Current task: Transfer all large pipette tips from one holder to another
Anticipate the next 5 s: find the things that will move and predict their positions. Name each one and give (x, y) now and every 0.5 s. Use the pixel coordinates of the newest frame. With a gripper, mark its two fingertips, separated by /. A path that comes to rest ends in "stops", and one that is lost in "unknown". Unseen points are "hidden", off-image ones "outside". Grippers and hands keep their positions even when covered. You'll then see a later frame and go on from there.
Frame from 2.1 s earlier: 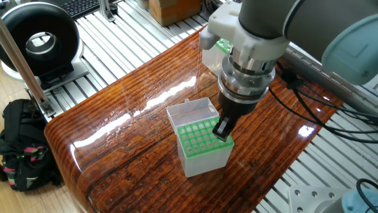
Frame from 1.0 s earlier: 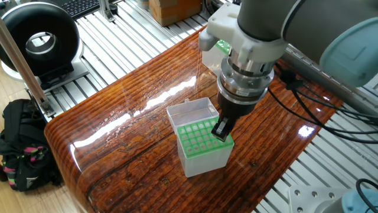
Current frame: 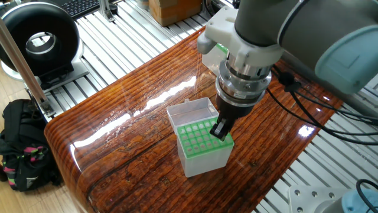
large clear pipette tip: (219, 151) (219, 151) (219, 151) (219, 151) (219, 151) (219, 151) (219, 153) (219, 153) (220, 146) (220, 144) (222, 139)
gripper: (217, 142)/(224, 132) (219, 143)/(225, 134) (217, 143)/(224, 133) (216, 141)/(222, 133) (218, 141)/(223, 134) (219, 141)/(223, 135) (220, 140)/(223, 137) (220, 139)/(223, 136) (221, 137)/(223, 134) (221, 131)/(223, 128) (222, 126)/(224, 124)

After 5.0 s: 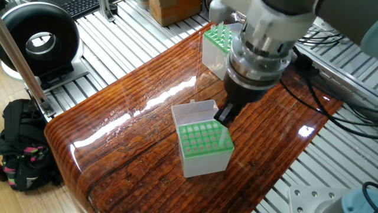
large clear pipette tip: (222, 139) (222, 139) (223, 138) (225, 131) (229, 120) (238, 92) (239, 88) (240, 80) (240, 80) (233, 46) (226, 38)
gripper: (224, 123)/(226, 120) (227, 117)/(229, 114) (228, 112)/(230, 109) (229, 107)/(232, 105) (233, 99)/(236, 96) (240, 79)/(242, 77) (243, 71)/(244, 68) (244, 65)/(245, 63) (243, 38)/(244, 36) (236, 30)/(238, 28) (233, 27)/(234, 26)

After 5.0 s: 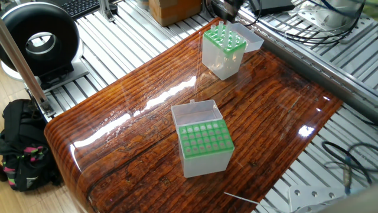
large clear pipette tip: (226, 38) (223, 36) (223, 36) (223, 36) (223, 36) (222, 32) (216, 13) (221, 20) stops
gripper: (228, 22)/(230, 21) (210, 12)/(211, 10) (211, 12)/(212, 11) (213, 10)/(214, 9) outside outside outside (222, 3)/(223, 3) stops

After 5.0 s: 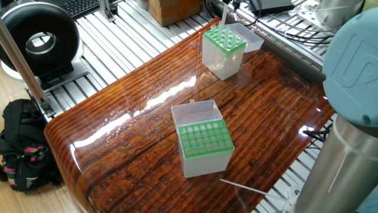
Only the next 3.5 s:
large clear pipette tip: (223, 21) (223, 21) (222, 21) (221, 22) (221, 22) (217, 51) stops
gripper: (223, 5)/(224, 4) (222, 5)/(223, 4) (221, 7)/(224, 4) (219, 9)/(226, 2) (219, 7)/(220, 6) (207, 8)/(208, 8) (199, 16)/(200, 16) (201, 18)/(201, 18)

